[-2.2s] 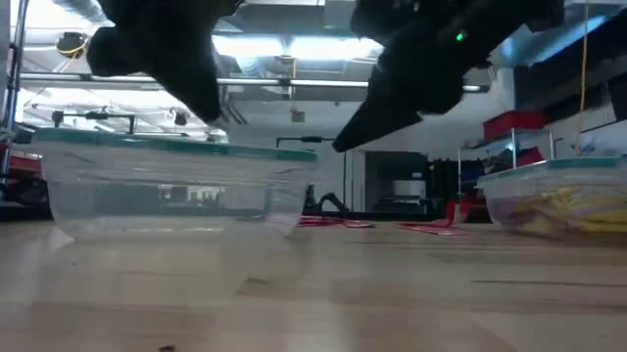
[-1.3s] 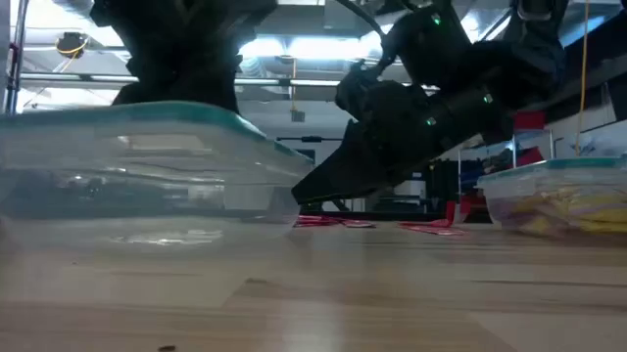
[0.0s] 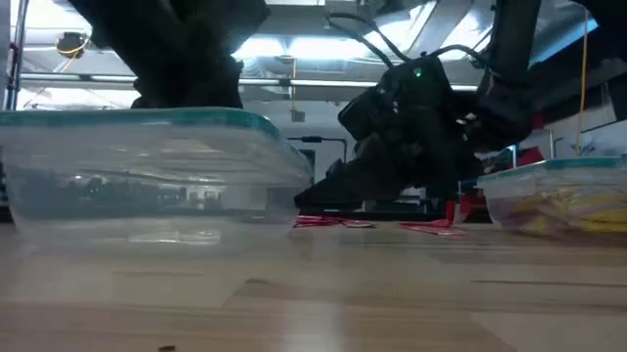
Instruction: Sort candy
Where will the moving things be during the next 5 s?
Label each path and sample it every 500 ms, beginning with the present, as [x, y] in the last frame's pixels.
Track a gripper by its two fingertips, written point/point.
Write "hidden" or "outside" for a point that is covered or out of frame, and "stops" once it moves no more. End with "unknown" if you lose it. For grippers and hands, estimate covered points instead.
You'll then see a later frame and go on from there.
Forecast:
clear plastic container: [152, 184] [152, 184] [157, 183] [172, 184] [177, 186] [170, 186] [162, 181] [132, 181] [177, 179] stops
clear lid with teal rim: [152, 135] [151, 136] [157, 135] [172, 135] [177, 134] [172, 125] [165, 117] [135, 115] [177, 114] [179, 119] [177, 127]
left gripper: [209, 143]/[218, 141] [210, 143]/[220, 141] [213, 143]/[223, 141] [224, 142]/[234, 140] [240, 130]/[250, 127] [297, 80]/[306, 75] [168, 117]/[180, 115] [132, 122]/[144, 120] [158, 113]/[168, 111] [210, 113]/[219, 109] [218, 126]/[228, 122]
right gripper: [294, 198]/[299, 207] [294, 195]/[299, 204] [307, 190]/[314, 201] [326, 184]/[336, 196] [329, 170]/[338, 178] [330, 177]/[336, 182] [394, 88]/[423, 135] [320, 145]/[326, 151] [361, 114]/[364, 175] [365, 118]/[373, 166] [341, 139]/[348, 169]

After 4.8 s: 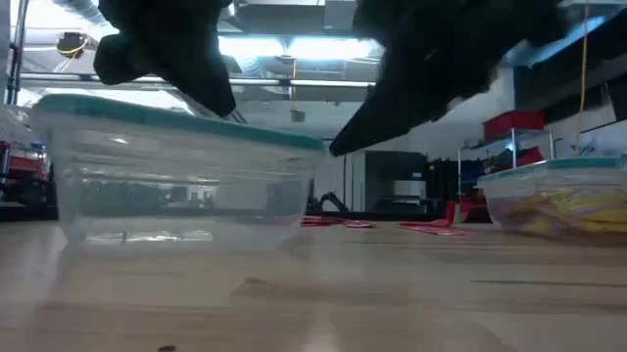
clear plastic container: [178, 182] [183, 182] [162, 185] [166, 185] [184, 185] [229, 187] [230, 186] [225, 183] [225, 159] [224, 135] [227, 115]
clear lid with teal rim: [176, 126] [179, 128] [160, 135] [163, 136] [181, 137] [228, 142] [228, 138] [221, 121] [225, 112] [228, 103] [232, 96]
left gripper: [224, 117]/[233, 111] [210, 139]/[219, 137] [211, 143]/[221, 141] [218, 143]/[228, 141] [238, 144]/[248, 142] [265, 147]/[274, 145] [266, 142]/[276, 140] [293, 66]/[302, 61] outside outside outside
right gripper: [329, 148]/[335, 156] [358, 127]/[368, 187] [319, 187]/[324, 197] [320, 187]/[325, 197] [323, 185]/[330, 198] [357, 153]/[374, 184] [401, 80]/[443, 76] [353, 22]/[406, 66] [338, 16]/[378, 51] [323, 10]/[350, 36] [318, 4]/[336, 18]

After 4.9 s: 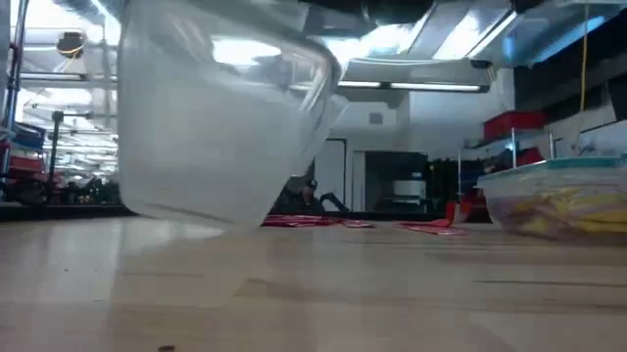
clear plastic container: [223, 115] [241, 113] [260, 102] [271, 99] [261, 146] [252, 194] stops
clear lid with teal rim: [231, 96] [237, 94] [250, 83] [270, 74] [309, 75] [348, 76] [416, 77] [485, 78] [519, 95] [529, 122] [540, 149]
left gripper: outside outside [294, 9]/[279, 0] [289, 14]/[278, 7] [273, 55]/[272, 45] [257, 96]/[266, 82] [256, 95]/[266, 81] [256, 94]/[266, 80] outside outside outside
right gripper: [312, 5]/[328, 24] [342, 0]/[362, 1] [360, 0]/[379, 4] [367, 0]/[387, 0] outside outside outside outside outside outside outside

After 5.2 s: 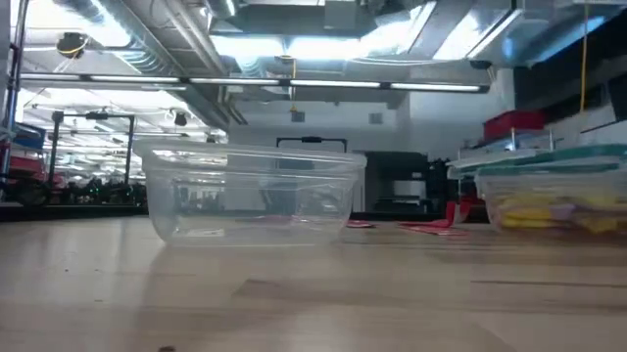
red candy packet: [358, 224] [358, 224] [358, 224] [358, 224] [358, 224] [358, 224] [360, 223] [367, 222] [374, 224] [376, 224] [381, 221]
left gripper: outside outside [170, 112]/[178, 109] [177, 110]/[185, 107] [194, 146]/[203, 144] [192, 148]/[201, 146] [186, 147]/[195, 145] [169, 143]/[177, 140] [139, 152]/[147, 149] [111, 175]/[118, 172] [64, 185]/[73, 182]
right gripper: outside outside [425, 44]/[452, 45] [343, 125]/[352, 128] [328, 184]/[348, 186] [328, 208]/[356, 210] [336, 220]/[361, 222] [354, 206]/[366, 208] [355, 188]/[373, 190] [348, 218]/[363, 220] [363, 222]/[371, 222]

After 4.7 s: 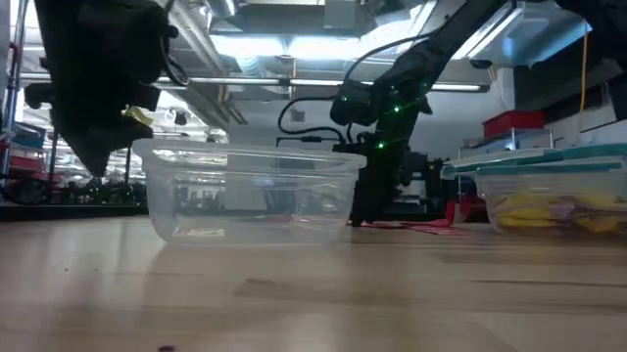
red candy packet: [377, 225] [384, 218] [296, 133] [269, 168] [243, 204] [228, 225] stops
red candy packet: [439, 217] [439, 217] [439, 217] [439, 217] [439, 217] [430, 217] [409, 216] [394, 216] [386, 215] [372, 188] [293, 149]
left gripper: [96, 178]/[103, 175] [43, 190]/[53, 187] [113, 202]/[124, 199] [118, 203]/[129, 199] [124, 203]/[134, 199] [127, 203]/[137, 199] [127, 203]/[137, 199] [127, 203]/[137, 199] [128, 203]/[138, 199] [121, 202]/[131, 198] [102, 194]/[111, 190]
right gripper: [353, 225]/[360, 226] [370, 220]/[378, 220] [278, 131]/[287, 134] [321, 164]/[331, 166] [363, 197]/[375, 199] [379, 214]/[392, 215] [353, 207]/[367, 206] [348, 208]/[361, 207] [368, 220]/[378, 222] [358, 187]/[367, 187] [280, 135]/[292, 140]

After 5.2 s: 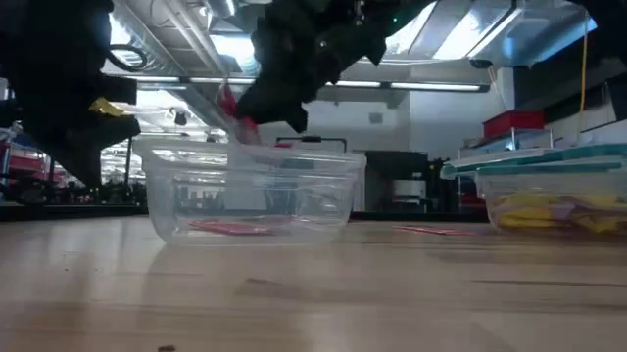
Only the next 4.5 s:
red candy packet: [245, 132] [254, 206] [253, 206] [253, 206] [253, 205] [253, 205] [253, 205] [257, 205] [264, 204] [264, 204]
red candy packet: [434, 231] [434, 231] [401, 230] [368, 228] [345, 217] [338, 191] [332, 164] [288, 179] [219, 221] [219, 222]
left gripper: [92, 190]/[100, 186] [95, 189]/[103, 185] [99, 187]/[107, 183] [103, 185]/[111, 181] [107, 184]/[115, 180] [110, 183]/[118, 179] [113, 183]/[120, 179] stops
right gripper: [232, 113]/[245, 121] [326, 168]/[341, 170] [327, 188]/[340, 190] [328, 209]/[339, 211] [328, 209]/[338, 211] [327, 180]/[337, 183] [327, 151]/[335, 154] [300, 141]/[309, 144] [256, 143]/[265, 146] [296, 180]/[307, 183]

